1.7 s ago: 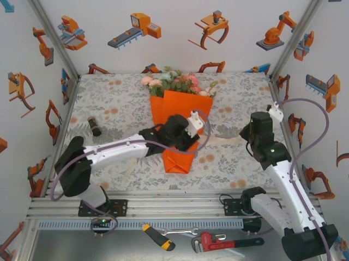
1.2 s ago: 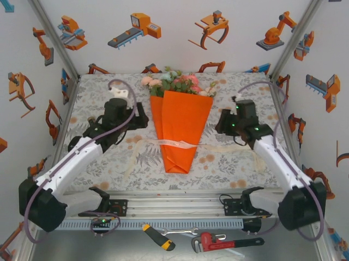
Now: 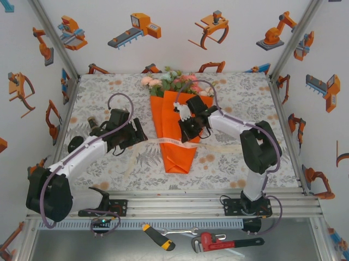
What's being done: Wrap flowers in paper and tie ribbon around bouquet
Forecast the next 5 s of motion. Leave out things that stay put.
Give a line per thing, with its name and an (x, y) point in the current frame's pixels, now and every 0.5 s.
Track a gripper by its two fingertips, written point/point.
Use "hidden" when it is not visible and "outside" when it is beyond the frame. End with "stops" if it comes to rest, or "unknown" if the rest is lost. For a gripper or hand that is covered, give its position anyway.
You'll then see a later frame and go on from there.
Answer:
cream ribbon: (192, 146) (191, 144) (191, 143) (190, 143) (182, 146) (184, 149) (184, 150) (184, 150) (184, 154) (185, 158) (183, 169)
robot's left gripper: (129, 135)/(141, 131) (129, 137)/(144, 135) (142, 132)/(153, 134) (150, 130)/(150, 130) (92, 126)/(92, 126) (72, 141)/(74, 137) (128, 126)/(139, 125) (140, 126)/(157, 135) (128, 125)/(147, 133) (151, 141)/(161, 157) (153, 142)/(162, 160)
robot's right gripper: (180, 134)/(180, 134) (179, 125)/(179, 125) (178, 122)/(178, 122) (183, 119)/(184, 119) (240, 123)/(240, 123) (302, 154)/(304, 160) (217, 118)/(226, 120) (190, 151)/(199, 145) (190, 153)/(190, 153) (194, 158)/(194, 158) (191, 171)/(194, 169)

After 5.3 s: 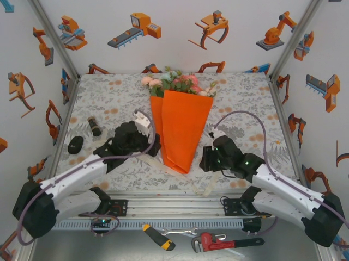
flower bouquet in orange paper: (179, 116) (179, 116) (179, 116) (179, 116) (179, 116) (179, 114) (179, 120) (181, 125) stops
robot's left gripper: (145, 129)/(161, 137) (143, 129)/(161, 126) (139, 130)/(156, 125) (145, 133)/(161, 127) (153, 130)/(164, 126) (162, 127)/(162, 127) (161, 137)/(161, 137) (157, 140)/(163, 137) (143, 134)/(156, 128) (101, 142)/(115, 130) (100, 152)/(115, 140)
robot's right gripper: (201, 157)/(210, 156) (224, 156)/(234, 162) (238, 153)/(238, 153) (222, 134)/(232, 141) (193, 137)/(201, 141) (193, 132)/(194, 133) (192, 142)/(192, 142) (191, 142)/(197, 145) (204, 133)/(215, 138) (245, 143)/(254, 153) (245, 143)/(246, 144)

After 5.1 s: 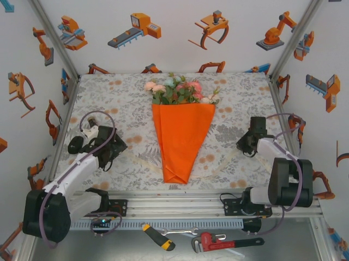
cream ribbon: (179, 175) (179, 171) (179, 169) (180, 152) (180, 149) (170, 144) (164, 143) (172, 139) (176, 139) (177, 139) (179, 138)
robot's left gripper: (100, 153)/(115, 141) (101, 150)/(112, 140) (105, 135)/(106, 135) (100, 118)/(100, 118) (108, 113)/(108, 113) (123, 114)/(123, 114) (128, 121)/(128, 121) (181, 111)/(183, 112) (173, 104)/(183, 110) (126, 130)/(138, 127) (126, 131)/(139, 127)
robot's right gripper: (245, 142)/(245, 142) (235, 129)/(235, 129) (234, 130)/(234, 130) (241, 119)/(241, 119) (245, 114)/(245, 114) (187, 105)/(187, 105) (145, 110)/(159, 110) (200, 107)/(213, 111) (210, 116)/(222, 117) (165, 130)/(172, 122) (168, 134)/(170, 132)

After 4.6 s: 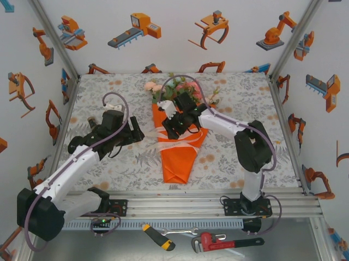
cream ribbon: (177, 139) (179, 138) (182, 137) (185, 135) (186, 132) (185, 134) (181, 137) (178, 137) stops
robot's left gripper: (125, 130)/(138, 127) (126, 131)/(139, 127) (137, 127)/(149, 127) (179, 130)/(186, 139) (194, 136)/(197, 148) (195, 139)/(195, 139) (195, 130)/(195, 130) (195, 119)/(195, 119) (194, 121)/(194, 121) (192, 121)/(193, 123) (154, 113)/(163, 113)
robot's right gripper: (165, 132)/(170, 126) (169, 132)/(169, 131) (185, 104)/(185, 104) (216, 82)/(216, 82) (216, 81)/(216, 81) (208, 92)/(208, 92) (195, 123)/(200, 126) (196, 139)/(201, 139) (186, 141)/(193, 140) (187, 135)/(187, 135) (205, 128)/(205, 128)

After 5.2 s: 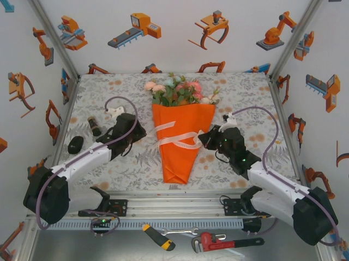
flower bouquet in orange paper: (181, 124) (181, 124) (181, 124) (181, 119) (182, 118) (182, 119) (182, 119) (182, 119) (179, 119) (173, 119) (167, 119)
cream ribbon: (176, 138) (176, 138) (173, 142) (175, 147) (177, 148) (178, 148) (178, 148) (178, 148) (175, 148) (170, 148) (164, 149)
robot's left gripper: (130, 127)/(139, 123) (135, 138)/(136, 137) (104, 131)/(104, 131) (81, 148)/(81, 148) (77, 151)/(77, 151) (96, 127)/(105, 116) (126, 147)/(136, 137) (135, 153)/(141, 140) (135, 149)/(136, 145) (118, 142)/(118, 142) (101, 152)/(101, 152)
robot's right gripper: (205, 129)/(205, 129) (205, 130)/(205, 130) (240, 122)/(240, 122) (261, 142)/(261, 142) (271, 150)/(271, 150) (258, 129)/(262, 139) (222, 148)/(227, 158) (220, 144)/(220, 144) (221, 139)/(221, 139) (228, 137)/(228, 137) (252, 149)/(252, 149)

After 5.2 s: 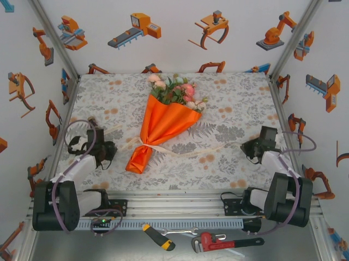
flower bouquet in orange paper: (165, 119) (165, 119) (165, 119) (170, 120) (176, 120) (178, 120) stops
cream ribbon: (161, 149) (161, 149) (161, 149) (165, 149) (172, 150) (173, 150) (174, 150) (175, 148) (177, 147) stops
robot's left gripper: (106, 148)/(106, 148) (105, 133)/(115, 125) (98, 125)/(113, 120) (107, 123)/(123, 122) (121, 135)/(134, 142) (120, 144)/(130, 151) (130, 147)/(130, 147) (151, 127)/(151, 127) (156, 128)/(156, 128) (165, 135)/(165, 135) (168, 132)/(168, 132)
robot's right gripper: (250, 145)/(250, 145) (187, 138)/(201, 131) (169, 156)/(176, 146) (193, 139)/(193, 139) (201, 132)/(201, 132) (202, 129)/(202, 129) (202, 128)/(202, 128) (197, 128)/(197, 128) (190, 120)/(190, 120) (158, 119)/(164, 119) (173, 109)/(179, 109)

